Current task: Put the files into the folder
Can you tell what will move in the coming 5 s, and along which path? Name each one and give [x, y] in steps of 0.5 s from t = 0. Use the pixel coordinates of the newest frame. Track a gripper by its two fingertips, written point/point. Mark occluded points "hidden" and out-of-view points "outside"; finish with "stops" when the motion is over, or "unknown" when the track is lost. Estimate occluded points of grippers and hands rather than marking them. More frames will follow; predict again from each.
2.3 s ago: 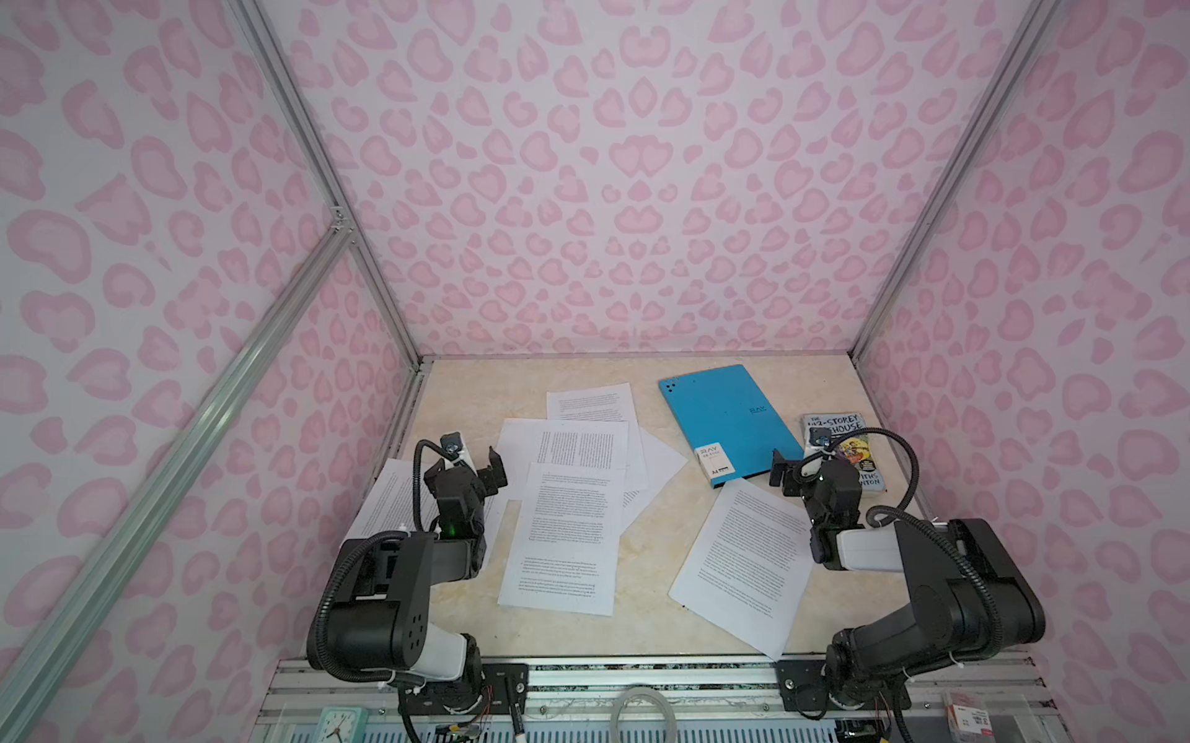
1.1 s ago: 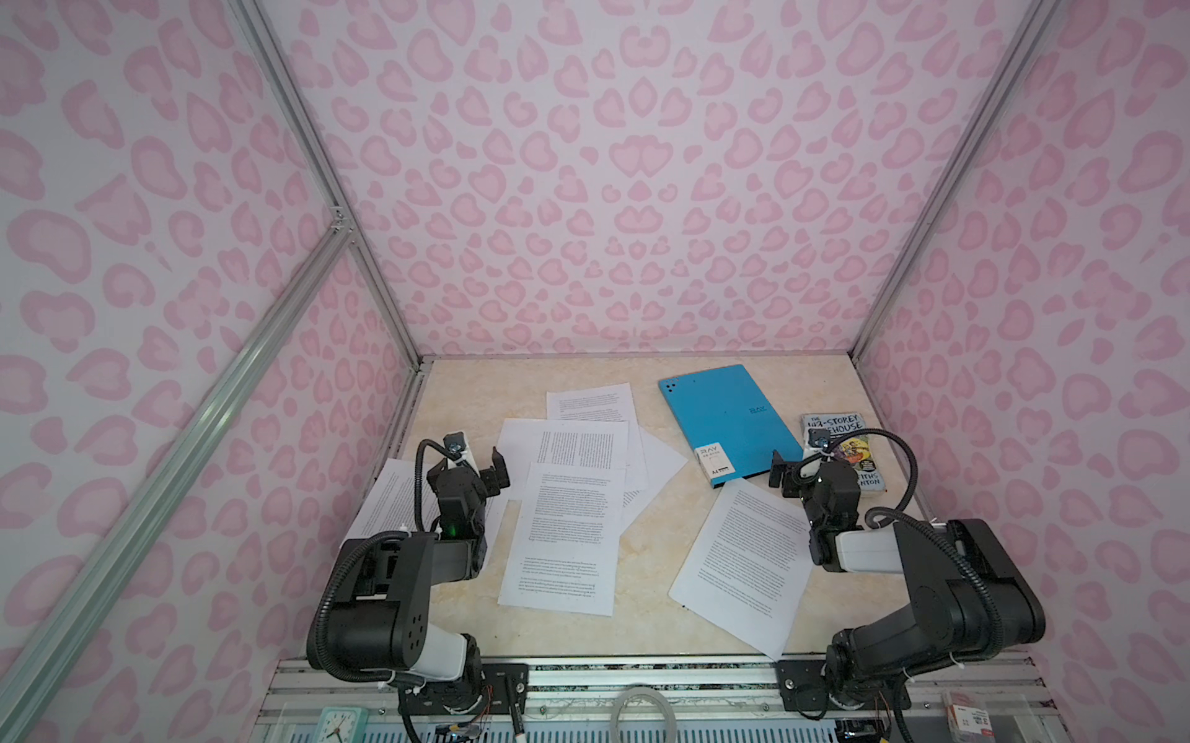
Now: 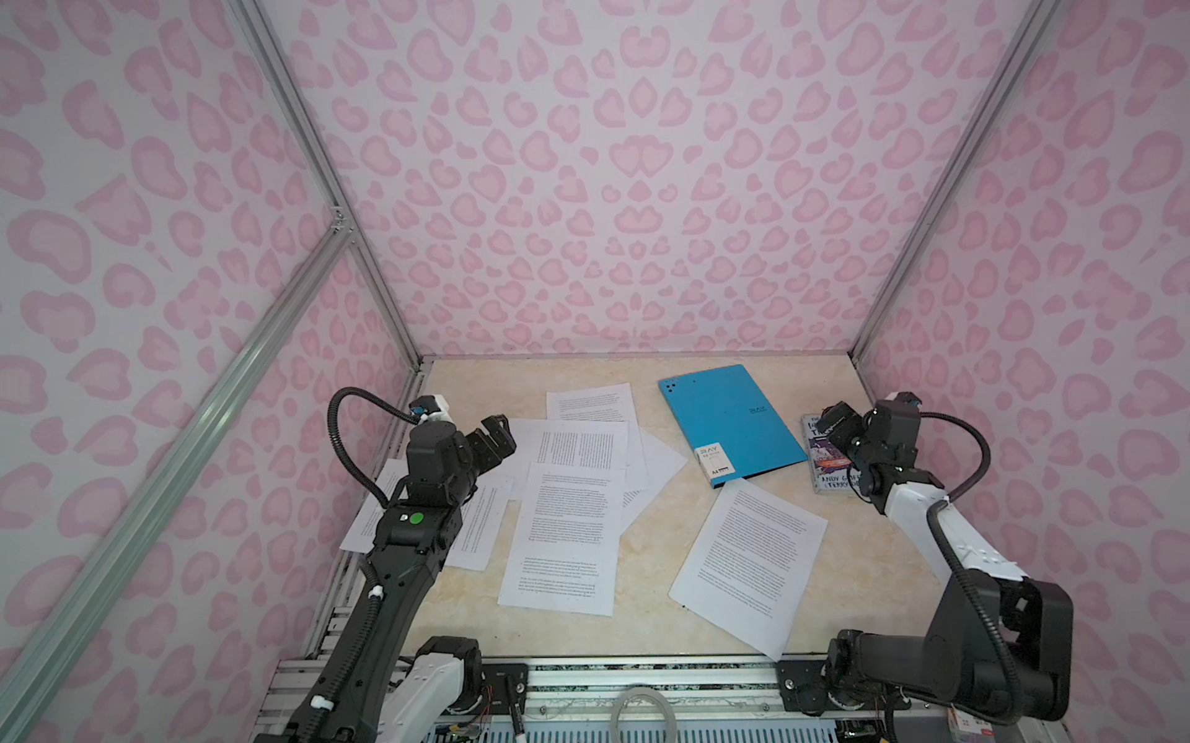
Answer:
blue folder with black interior: [729, 422] [729, 422] [729, 422] [728, 421] [724, 417] [723, 412] [722, 406] [723, 394] [731, 382] [743, 396] [749, 415]
printed white paper sheet: [749, 563] [749, 563] [754, 556] [763, 539] [760, 526] stops
robot's left gripper: [464, 440]/[505, 416] [505, 481]/[541, 471] [504, 489]/[543, 483] stops
robot's right gripper: [826, 409]/[861, 440] [754, 456]/[786, 480] [728, 480]/[760, 502] [716, 456]/[748, 473] [729, 446]/[750, 467] [737, 435]/[743, 451] [738, 415]/[739, 427] [732, 404]/[732, 408] [733, 366]/[733, 367] [748, 396]/[749, 397] [740, 421]/[741, 422]

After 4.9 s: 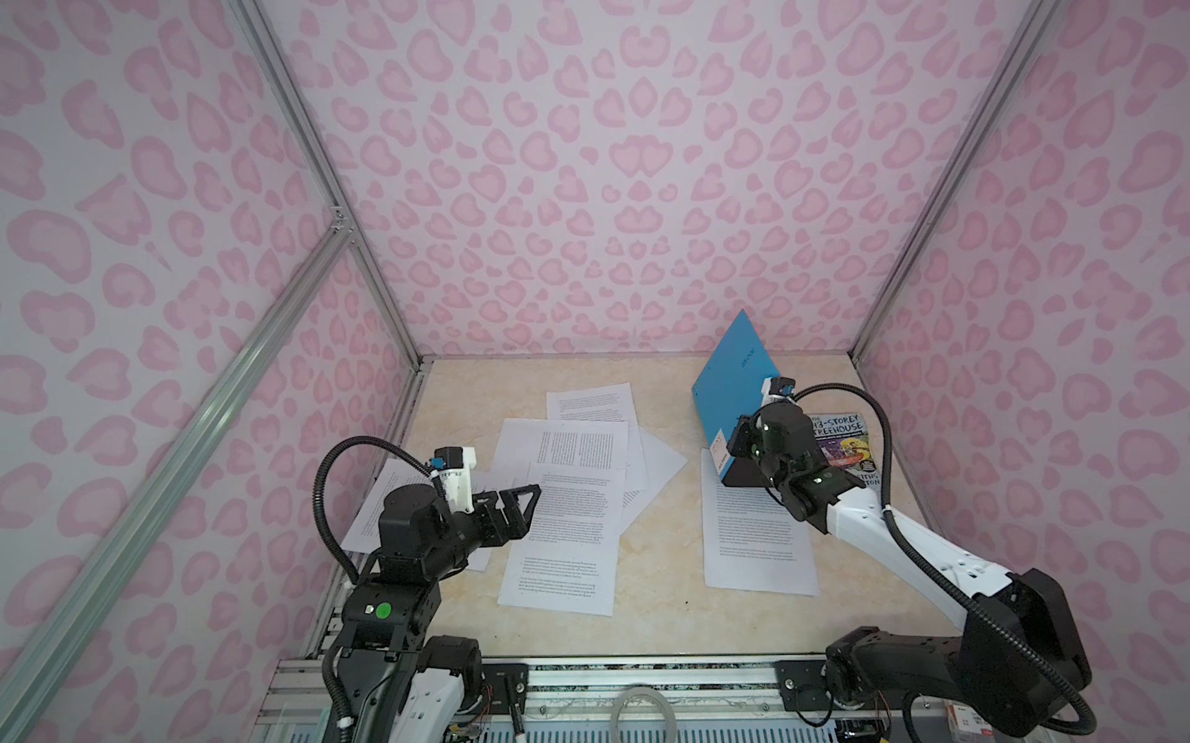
blue folder with black interior: [747, 412] [755, 424] [747, 438] [695, 442] [692, 453] stops
robot's left gripper: [497, 493]/[537, 487] [497, 493]/[537, 487] [497, 493]/[537, 488] [494, 493]/[535, 487] [532, 497]/[564, 486] [608, 485]/[643, 477] [622, 491]/[656, 483] stops
robot's right gripper: [742, 417]/[743, 417] [725, 441]/[726, 441] [662, 481]/[697, 467] [593, 475]/[636, 448] [671, 457]/[709, 456] [699, 475]/[727, 485] [699, 473]/[716, 480] [694, 460]/[703, 465] stops

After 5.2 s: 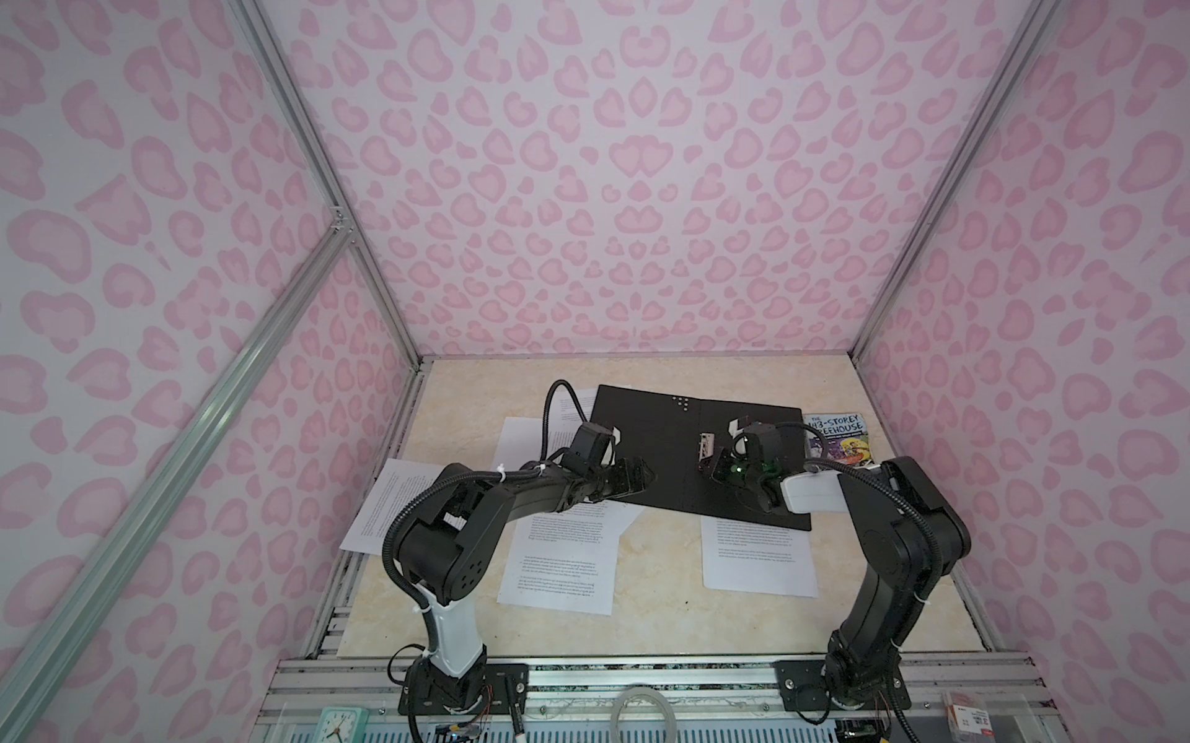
robot's left gripper: [619, 487]/[652, 478] [616, 484]/[649, 475] [614, 483]/[648, 474] [615, 483]/[648, 474] [615, 483]/[648, 474] [615, 483]/[649, 474] [616, 481]/[650, 474] [617, 481]/[652, 475] [666, 534]/[704, 539] [688, 570]/[723, 566] [702, 566]/[731, 553]
robot's right gripper: [703, 463]/[704, 464] [706, 466]/[706, 466] [708, 449]/[717, 453] [711, 474]/[732, 483] [767, 498]/[807, 524] [779, 518]/[816, 549] [767, 492]/[801, 520] [764, 483]/[799, 510] [763, 513]/[800, 538] stops

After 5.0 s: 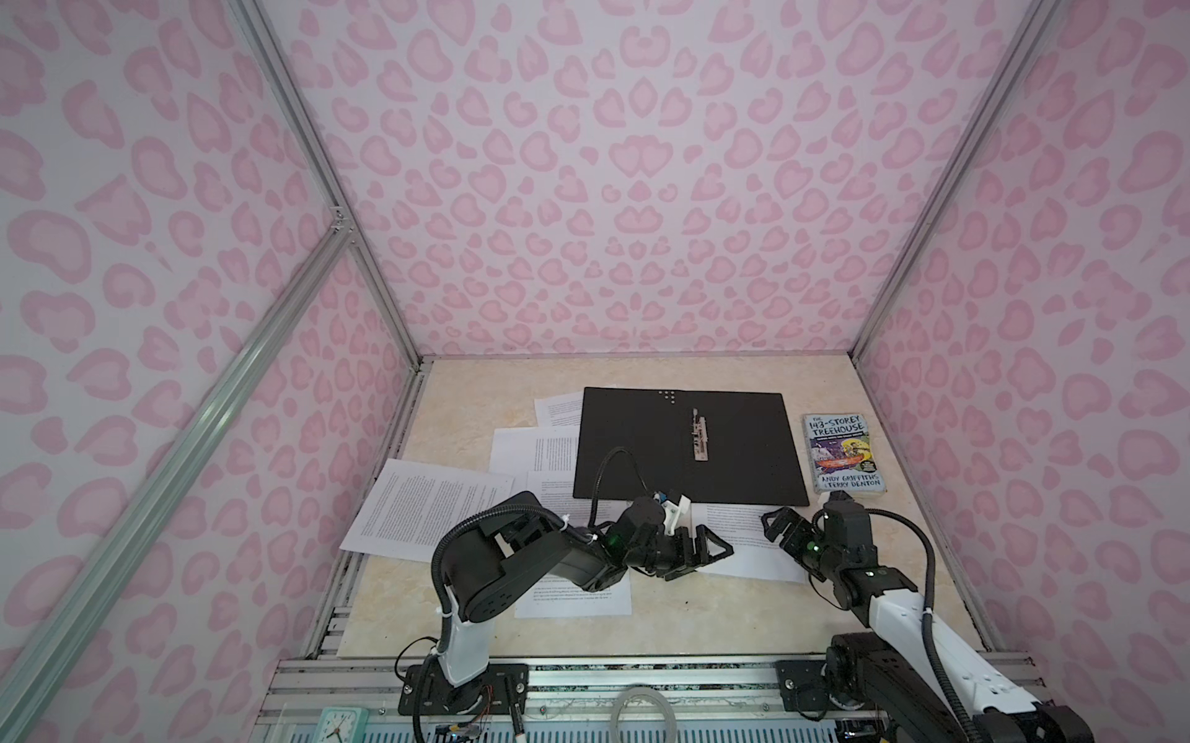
printed white paper sheet: [747, 509] [747, 509] [747, 508] [748, 505] [750, 505] [753, 494] [740, 474] [701, 463] [682, 462] stops
robot's left gripper: [702, 566]/[731, 553] [700, 552]/[712, 543] [706, 539]/[716, 531] [717, 529]/[717, 529] [725, 539]/[726, 538] [741, 523]/[742, 523] [716, 498]/[716, 498] [669, 479]/[669, 478] [651, 487]/[652, 486] stops
robot's right gripper: [763, 518]/[796, 545] [761, 516]/[794, 542] [761, 514]/[793, 540] [761, 508]/[793, 533] [780, 478]/[815, 502] [803, 455]/[841, 480] [809, 458]/[846, 484] [774, 476]/[806, 498] [726, 461]/[756, 477] [703, 465]/[726, 475] [703, 476]/[718, 484]

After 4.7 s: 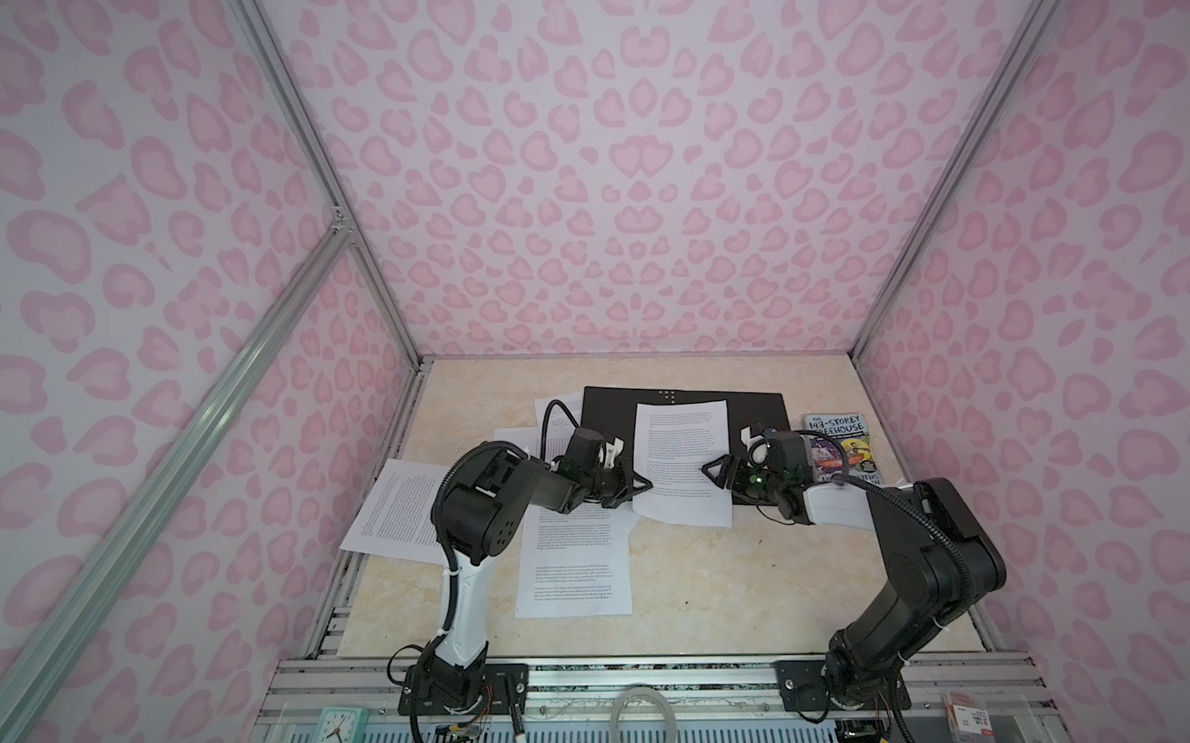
printed white paper sheet: [682, 463] [683, 462] [684, 459] [695, 455] [731, 448] [759, 453] [750, 450] [738, 446] stops
robot's left gripper: [652, 486]/[652, 486] [652, 486]/[653, 485] [653, 485]/[654, 484] [644, 471]/[660, 460] [654, 477]/[680, 491] stops
robot's right gripper: [703, 469]/[723, 479] [704, 479]/[715, 485] [710, 480]/[711, 481] [723, 469]/[724, 469] [763, 458]/[764, 459] [786, 456]/[787, 457] [770, 451]/[771, 451] [764, 446]/[765, 446] stops

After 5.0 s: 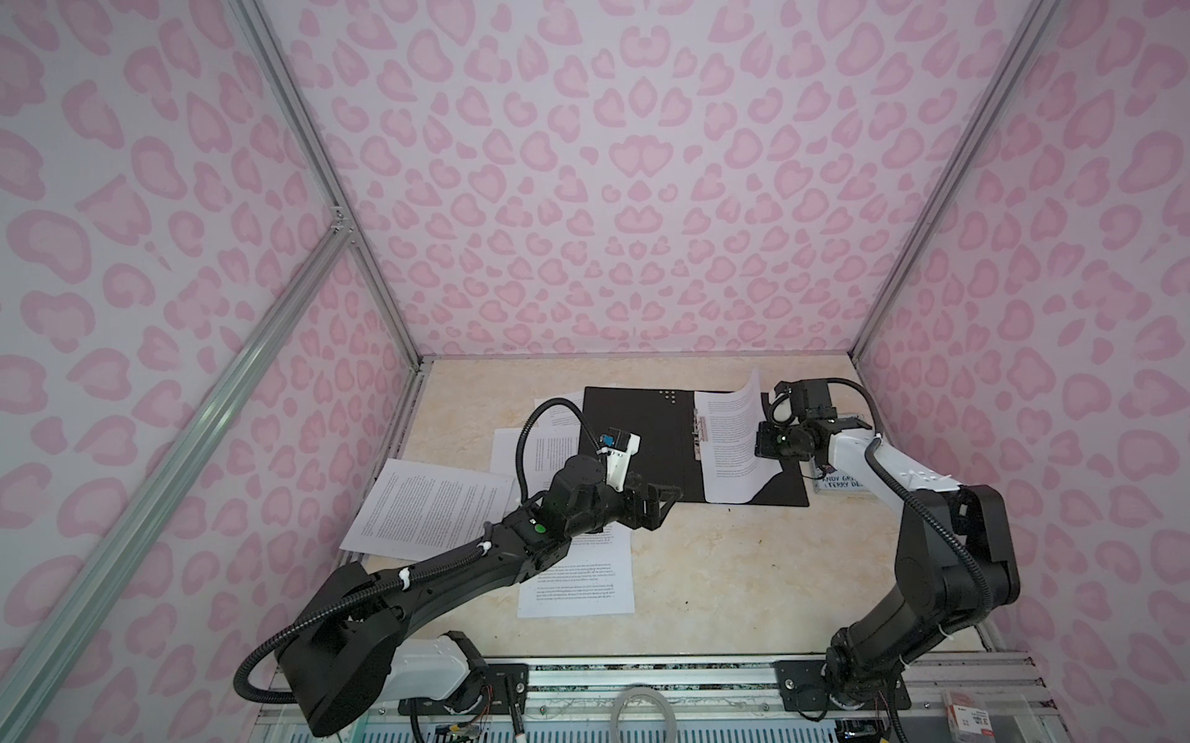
robot's left gripper: [643, 478]/[680, 492] [644, 479]/[680, 492] [644, 479]/[681, 493] [644, 480]/[681, 493] [645, 479]/[682, 493] [643, 479]/[680, 492] [592, 468]/[634, 472] [517, 565]/[557, 543] [520, 578]/[558, 554] [540, 578]/[576, 555] [539, 580]/[574, 556]
robot's right gripper: [759, 443]/[760, 444] [758, 445]/[759, 445] [761, 446]/[779, 451] [770, 454]/[794, 461] [777, 459]/[801, 466] [783, 434]/[814, 443] [713, 461]/[745, 461] [638, 514]/[661, 506] [619, 527]/[638, 520] stops

